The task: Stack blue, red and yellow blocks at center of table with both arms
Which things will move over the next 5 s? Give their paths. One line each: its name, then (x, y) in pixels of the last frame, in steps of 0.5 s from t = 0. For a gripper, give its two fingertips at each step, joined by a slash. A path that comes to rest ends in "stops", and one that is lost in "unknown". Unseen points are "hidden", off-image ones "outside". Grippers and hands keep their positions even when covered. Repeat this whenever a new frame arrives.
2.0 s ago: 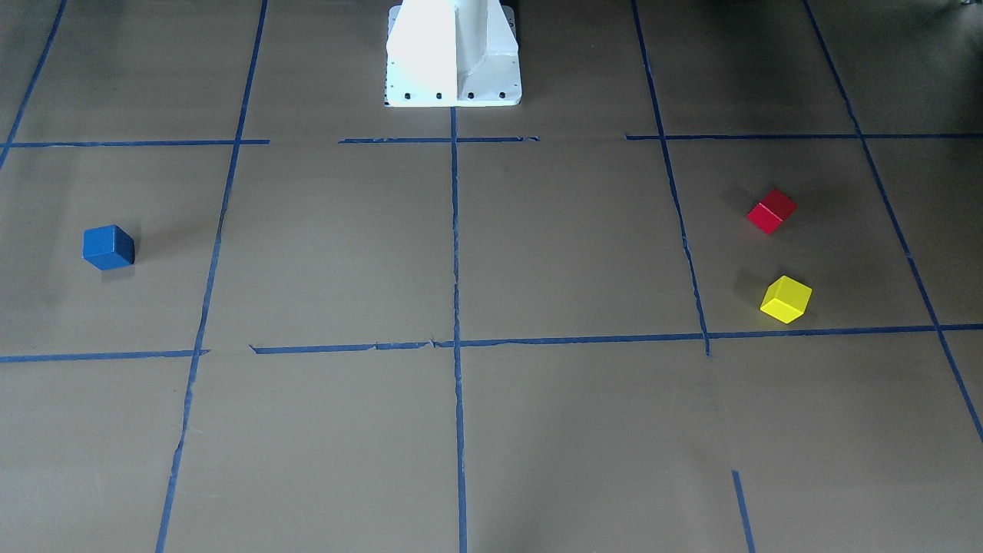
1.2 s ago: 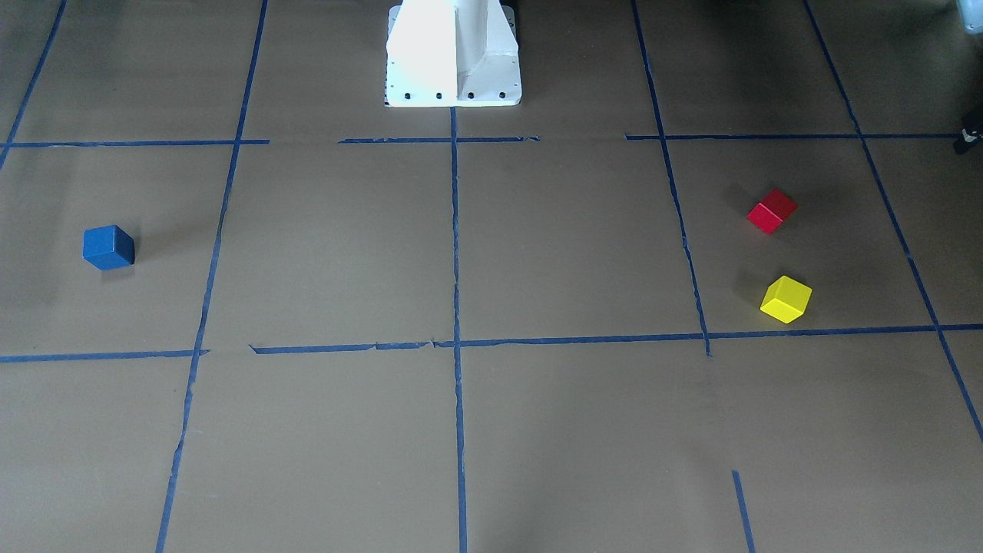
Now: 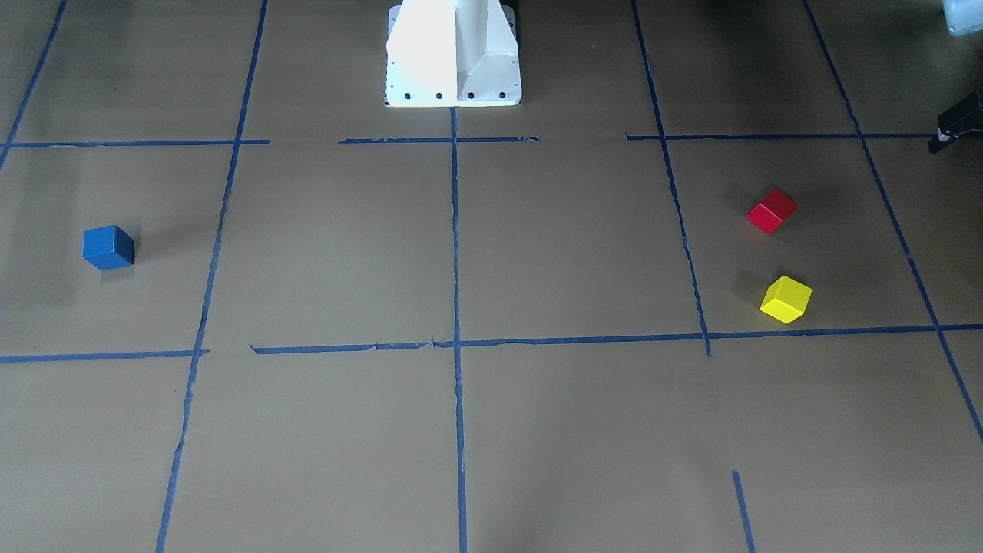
blue block: (109, 247) (109, 247) (109, 247) (109, 247) (109, 247) (126, 244) (243, 246) (360, 248) (440, 248) (446, 244) (452, 241)
robot's left gripper: (981, 156)/(928, 147) (977, 156)/(923, 145) (977, 155)/(923, 144) (976, 152)/(921, 141) (976, 149)/(920, 136) (976, 147)/(919, 133) stops
robot's right gripper: outside (73, 225)/(9, 247) (107, 243)/(44, 257) (125, 241)/(65, 252) (130, 241)/(78, 251) (156, 240)/(123, 247) (313, 239)/(281, 244) (430, 249)/(399, 249) (465, 245)/(434, 243) (470, 239)/(440, 238) (483, 235)/(432, 236)

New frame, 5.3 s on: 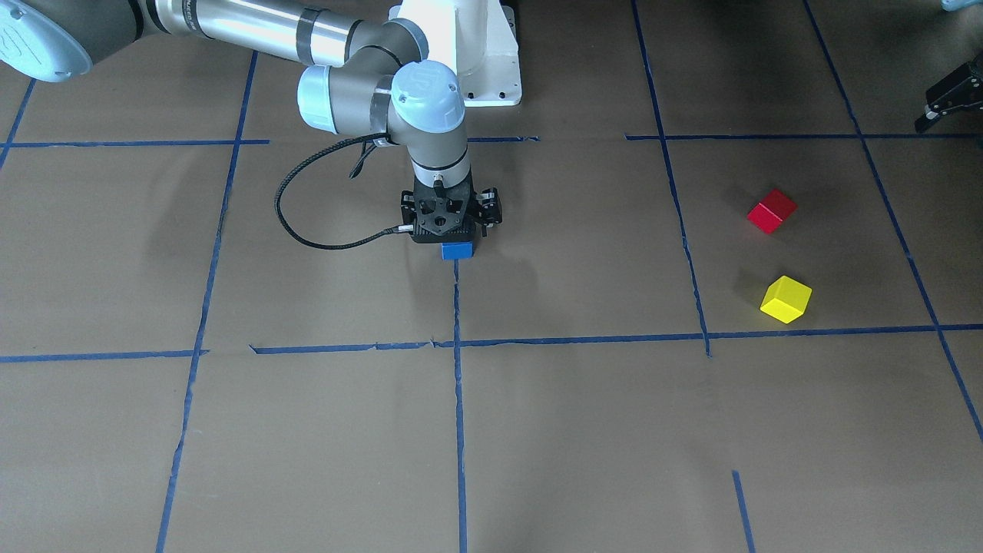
red block: (771, 210) (771, 210) (771, 210) (771, 210) (771, 210) (771, 210) (771, 210) (771, 210) (770, 210) (768, 209) (733, 206)
robot's left gripper: (969, 143)/(914, 130) (895, 160)/(842, 149) (835, 187)/(782, 176) (803, 203)/(756, 179) (811, 219)/(765, 192) (811, 226)/(766, 199) (808, 225)/(764, 198) (802, 223)/(758, 195) (801, 224)/(757, 195) (788, 223)/(749, 196) (758, 218)/(733, 202)
robot's right gripper: (477, 232)/(423, 236) (395, 214)/(337, 219) (362, 209)/(305, 214) stops

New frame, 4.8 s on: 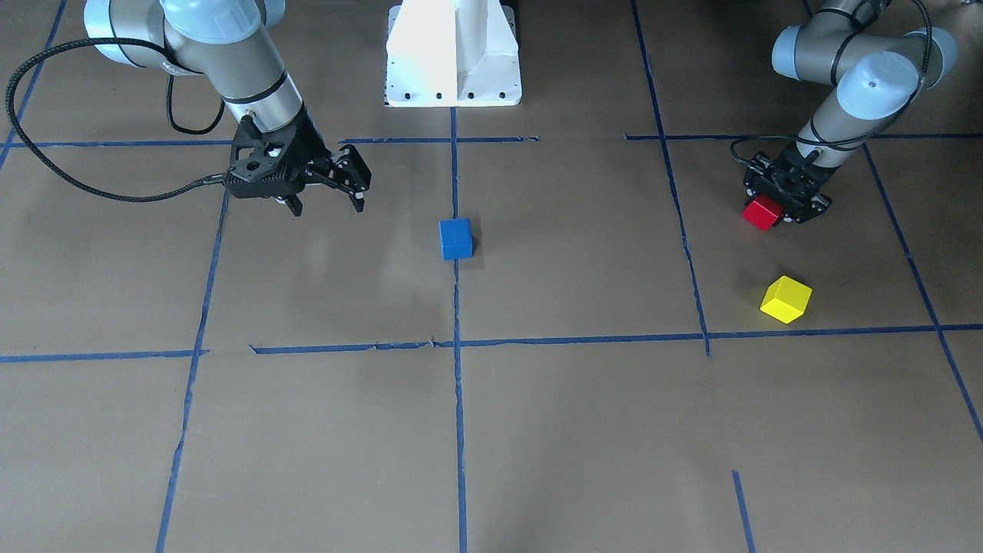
red block: (766, 209) (665, 201) (564, 193) (498, 198) (464, 209) (458, 217) stops
robot's left gripper: (771, 222)/(747, 205) (692, 212)/(664, 199) (573, 200)/(542, 192) (499, 211)/(467, 209) (476, 217)/(444, 216) (472, 226)/(440, 226) (470, 230)/(438, 230) (470, 231)/(439, 231) (473, 228)/(431, 228) (480, 218)/(422, 216) (584, 231)/(524, 222)
robot's right gripper: (361, 210)/(304, 213) (332, 200)/(275, 203) (254, 206)/(194, 209) (207, 209)/(145, 212) (204, 209)/(143, 212) (204, 208)/(142, 211) (204, 208)/(143, 211) (205, 208)/(143, 211) (206, 206)/(144, 210) (205, 206)/(143, 209) (182, 203)/(120, 206)

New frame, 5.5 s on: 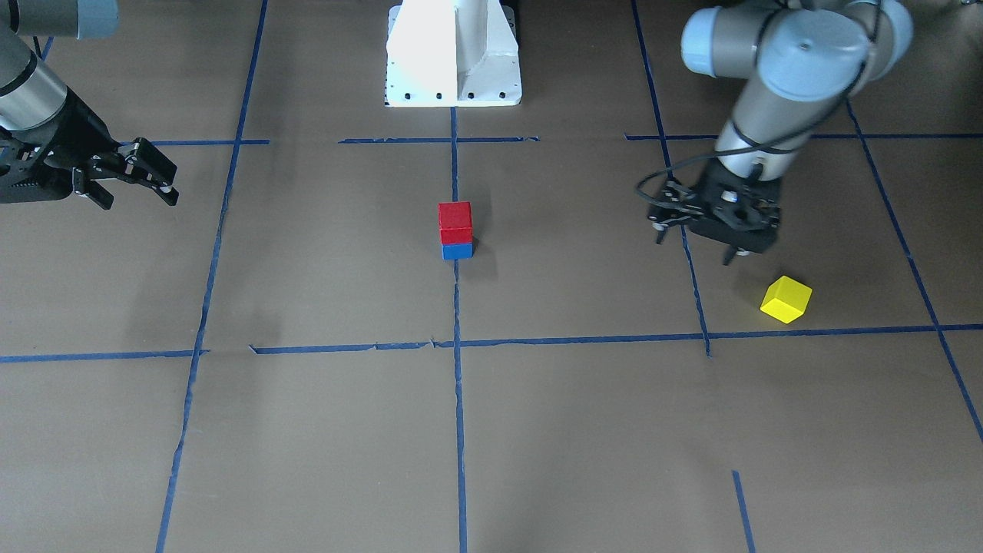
yellow block: (786, 300) (786, 300) (786, 300) (786, 300) (786, 300) (784, 299) (757, 287) (681, 253) (606, 219) (531, 202) (456, 194)
robot's left gripper: (736, 263)/(675, 244) (813, 293)/(755, 274) (820, 311)/(767, 292) (818, 308)/(765, 289) (812, 307)/(761, 288) (804, 305)/(759, 289) (793, 304)/(763, 294) (732, 279)/(700, 272) (587, 207)/(555, 203) (497, 180)/(463, 178) (472, 194)/(439, 193)

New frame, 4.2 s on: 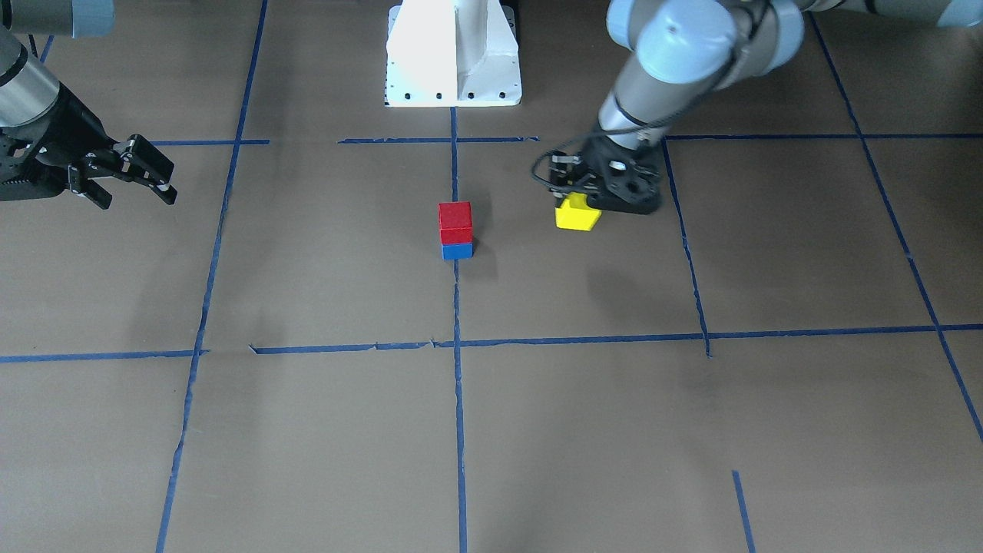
yellow block: (581, 207) (506, 199) (456, 195) (455, 198) stops
robot's left gripper: (548, 190)/(516, 187) (482, 186)/(449, 184) (471, 196)/(437, 196) (470, 198)/(437, 199) (470, 201)/(438, 203) (469, 203)/(436, 204) (472, 203)/(432, 204) (479, 191)/(421, 191) (586, 177)/(525, 167) (793, 171)/(731, 154) (946, 160)/(887, 149)
robot's right gripper: (172, 201)/(110, 205) (168, 202)/(106, 205) (167, 202)/(106, 205) (167, 202)/(106, 205) (167, 202)/(106, 205) (168, 201)/(106, 204) (167, 202)/(106, 204) (165, 201)/(104, 204) (91, 204)/(26, 209) outside outside

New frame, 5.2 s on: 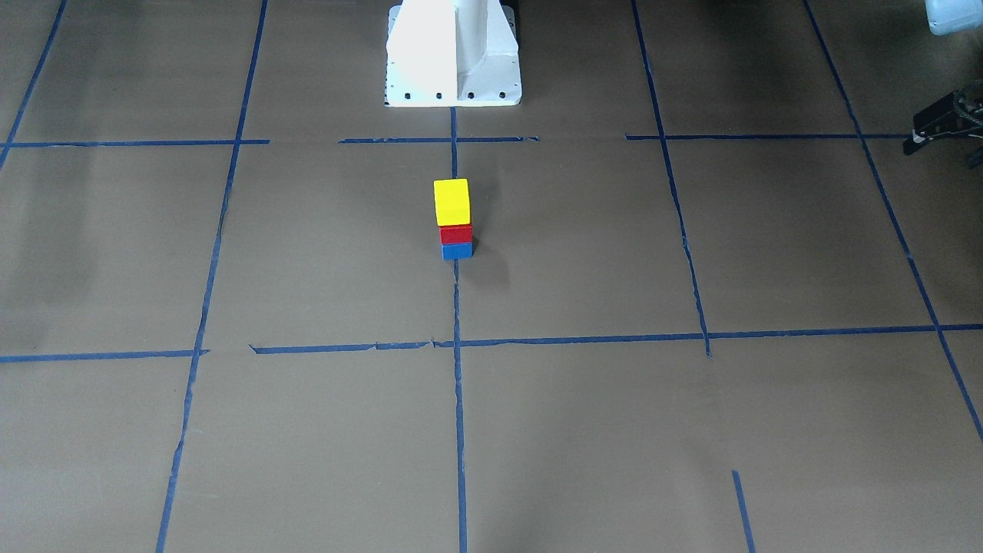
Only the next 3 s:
robot's left gripper: (963, 162)/(906, 150) outside/(955, 147) outside/(965, 157) stops

